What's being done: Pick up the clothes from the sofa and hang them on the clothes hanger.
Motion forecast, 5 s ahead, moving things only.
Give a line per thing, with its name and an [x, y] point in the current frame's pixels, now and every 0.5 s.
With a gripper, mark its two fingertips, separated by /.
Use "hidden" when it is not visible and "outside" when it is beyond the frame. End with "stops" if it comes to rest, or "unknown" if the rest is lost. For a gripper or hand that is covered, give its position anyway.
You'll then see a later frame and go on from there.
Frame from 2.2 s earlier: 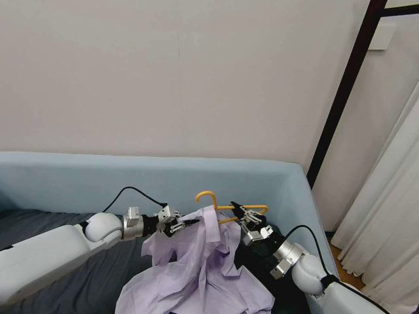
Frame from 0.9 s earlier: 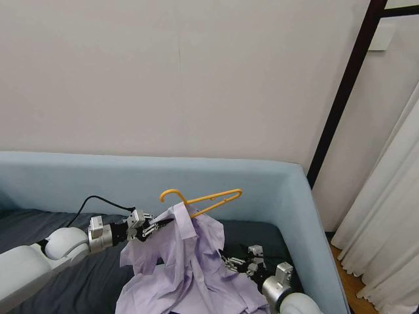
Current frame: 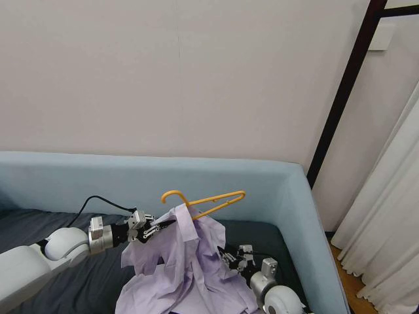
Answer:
lilac short-sleeved shirt: [185, 268] [185, 269] [193, 271] [196, 270] [195, 268] [195, 264] [199, 262] [203, 262] [210, 249] [217, 238] [211, 232]
orange plastic hanger: [192, 209] [191, 211] [192, 229] [191, 234] [189, 230] [190, 222] [198, 222] [207, 217] [216, 200] [223, 184] [211, 174]
robot's left gripper: [173, 220]/[173, 220] [171, 222]/[171, 223] [172, 236]/[172, 237] [167, 246]/[167, 247] [161, 235]/[161, 236] [166, 227]/[167, 227] [172, 225]/[172, 225] [188, 225]/[188, 225] [199, 206]/[199, 207] [204, 191]/[204, 192] [192, 182]/[192, 182]
robot's right gripper: [228, 246]/[219, 247] [225, 250]/[224, 250] [239, 230]/[239, 230] [247, 215]/[247, 215] [246, 208]/[246, 208] [234, 211]/[234, 211] [240, 189]/[240, 189] [223, 200]/[223, 200] [213, 222]/[213, 222] [222, 226]/[221, 227] [244, 219]/[228, 232]

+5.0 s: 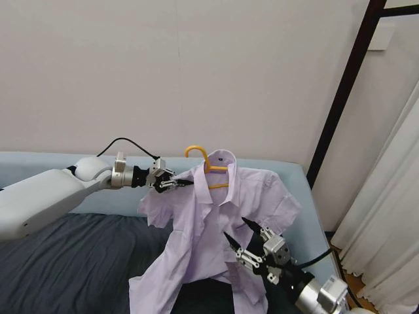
lilac short-sleeved shirt: [211, 232] [200, 238] [211, 250] [222, 261] [225, 261] [229, 252] [233, 242] [252, 213] [278, 193] [285, 190] [291, 188]
orange plastic hanger: [211, 174] [200, 185] [212, 202] [224, 213] [228, 213] [235, 201] [243, 188] [261, 146] [279, 124] [284, 119] [288, 115]
robot's left gripper: [192, 182]/[192, 182] [181, 192]/[181, 192] [194, 206]/[194, 207] [206, 216]/[206, 217] [207, 218]/[207, 218] [208, 214]/[208, 215] [208, 175]/[208, 190] [192, 134]/[203, 158] [196, 139]/[216, 158] [232, 134]/[260, 147] [248, 128]/[268, 135]
robot's right gripper: [244, 219]/[228, 232] [264, 203]/[238, 223] [278, 192]/[259, 212] [274, 212]/[259, 234] [267, 221]/[261, 231] [264, 221]/[263, 224] [279, 195]/[277, 197] [297, 163]/[295, 164] [313, 147]/[310, 148] [325, 141]/[323, 143] [329, 132]/[327, 133]

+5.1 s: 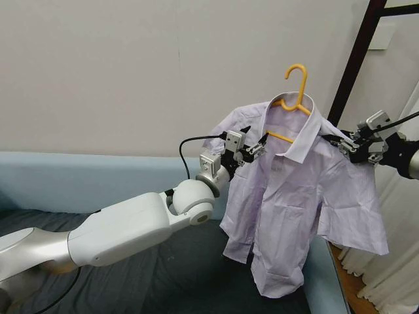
lilac short-sleeved shirt: [293, 187] [293, 182] [294, 181] [296, 181] [308, 175] [313, 180] [333, 184] [361, 185] [394, 201] [413, 192] [395, 158]
orange plastic hanger: [289, 114] [289, 108] [291, 107] [295, 106] [308, 100] [313, 106] [349, 108] [405, 105] hidden hidden hidden
robot's left gripper: [249, 129]/[266, 135] [262, 126]/[263, 126] [251, 122]/[251, 122] [221, 142]/[235, 148] [167, 175]/[195, 182] [129, 238]/[160, 241] [125, 252]/[158, 253] stops
robot's right gripper: [329, 133]/[326, 135] [330, 128]/[327, 130] [331, 127]/[328, 129] [335, 126]/[332, 127] [347, 124]/[344, 125] [348, 129]/[345, 130] [358, 130]/[355, 131] outside outside outside outside/[417, 106]

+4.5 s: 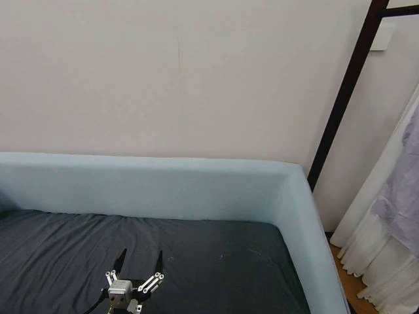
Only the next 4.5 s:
lilac short-sleeved shirt: [413, 192] [395, 158] [377, 123] [368, 117] [366, 118] [358, 128] [355, 128] stops
orange plastic hanger: hidden hidden [396, 35] [395, 37] [400, 34] [397, 38] [393, 42] [388, 45] stops
robot's right gripper: outside outside/[417, 106] outside outside outside [398, 59]/[395, 59] [404, 57]/[381, 62] [405, 54]/[355, 68] [310, 149]/[281, 153] [354, 252]/[319, 253]

